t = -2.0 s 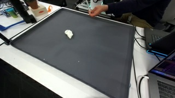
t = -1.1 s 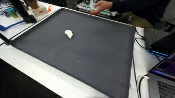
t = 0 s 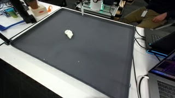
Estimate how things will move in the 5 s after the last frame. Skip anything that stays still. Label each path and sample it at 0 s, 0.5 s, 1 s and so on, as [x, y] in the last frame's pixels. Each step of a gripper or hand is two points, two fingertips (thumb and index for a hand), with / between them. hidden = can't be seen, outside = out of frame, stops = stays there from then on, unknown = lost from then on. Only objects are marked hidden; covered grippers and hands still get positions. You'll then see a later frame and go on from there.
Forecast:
white plastic dough scraper: [82, 10] [75, 13] [72, 16] [73, 22] [72, 25] [71, 27] [71, 29] [71, 30] [71, 31] [70, 32] [69, 32]
VR controller with white ring: hidden hidden hidden hidden hidden hidden hidden [144, 3] hidden hidden [132, 2]
hand on the left: outside outside outside outside outside outside outside [144, 2]/[140, 5] outside outside [133, 1]/[129, 4]
gripper: [81, 5]/[82, 5] [76, 10]/[76, 10] [73, 13]/[74, 13] [74, 19]/[74, 19] [72, 23]/[73, 23] [72, 24]/[72, 24] [71, 27]/[72, 27] [72, 27]/[72, 28] [72, 27]/[73, 27] [71, 28]/[72, 29] [70, 30]/[70, 30]

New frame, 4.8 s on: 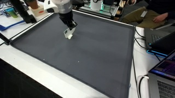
white plastic dough scraper: [69, 32] [67, 33] [62, 35] [64, 29] [65, 22] [66, 17] [76, 13] [91, 7] [133, 10] [156, 12] [160, 12]
hand on the right: [153, 20]/[154, 22] [152, 20]/[154, 22] [152, 20]/[154, 22] [152, 19]/[154, 22] [146, 21]/[146, 23] [138, 19]/[137, 21] [124, 13]/[123, 16] [106, 10]/[104, 13] [135, 12]/[132, 15] [155, 15]/[153, 17] [157, 15]/[157, 17]
gripper: [70, 29]/[71, 29] [69, 31]/[69, 31] [61, 34]/[62, 34] [65, 27]/[65, 28] [64, 16]/[64, 16] [67, 14]/[67, 14] [77, 10]/[77, 10] outside [83, 1]/outside [75, 6]/[87, 5] [75, 6]/[87, 7]

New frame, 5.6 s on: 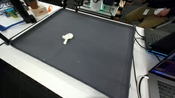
white plastic dough scraper: [160, 11] [160, 11] [160, 11] hidden hidden [166, 7] [165, 8] stops
VR controller with white ring: [145, 1] [147, 2] hidden hidden hidden hidden [147, 2] [139, 4] [135, 6] hidden [148, 0]
hand on the right: [156, 15]/[157, 17] [156, 15]/[157, 17] [156, 14]/[156, 16] outside outside [157, 10]/[157, 12] [157, 11]/[156, 13] stops
hand on the left: [145, 0]/[142, 2] [147, 2]/[143, 5] outside outside outside outside [145, 1]/[142, 4] [138, 3]/[135, 6] [135, 5]/[132, 8] outside outside
gripper: [65, 9]/[76, 12] [64, 12]/[74, 16] [66, 11]/[76, 15] [66, 11]/[77, 15] [70, 13]/[81, 16] [70, 13]/[80, 16] [69, 13]/[78, 17] [73, 16]/[82, 21] [69, 19]/[78, 23] [70, 25]/[79, 30] [70, 26]/[78, 31]

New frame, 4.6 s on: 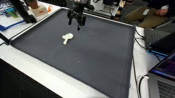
gripper: [70, 26]/[79, 31] [69, 27]/[77, 32] [65, 28]/[73, 34] [63, 29]/[70, 35] [64, 29]/[72, 35] [66, 28]/[74, 33] [66, 27]/[75, 32] [59, 28]/[68, 34] [60, 27]/[69, 32] [58, 25]/[66, 30] [60, 25]/[69, 29]

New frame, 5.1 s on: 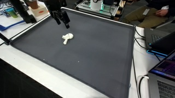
VR controller with white ring: hidden [134, 1] hidden [140, 1] [136, 5] [136, 6] [136, 6] [139, 7] [145, 6] [148, 6] hidden
hand on the left: outside [134, 1]/[130, 3] outside [139, 0]/[136, 2] [137, 3]/[133, 7] [136, 4]/[132, 8] [136, 5]/[133, 8] [139, 5]/[135, 9] [144, 4]/[141, 8] [147, 4]/[143, 8] outside
gripper: [60, 25]/[68, 28] [56, 28]/[64, 32] [56, 31]/[64, 36] [57, 30]/[65, 36] [61, 30]/[71, 35] [58, 34]/[69, 39] [56, 34]/[67, 39] [56, 34]/[66, 40] [56, 36]/[68, 41] [58, 38]/[70, 42] [48, 24]/[59, 31]

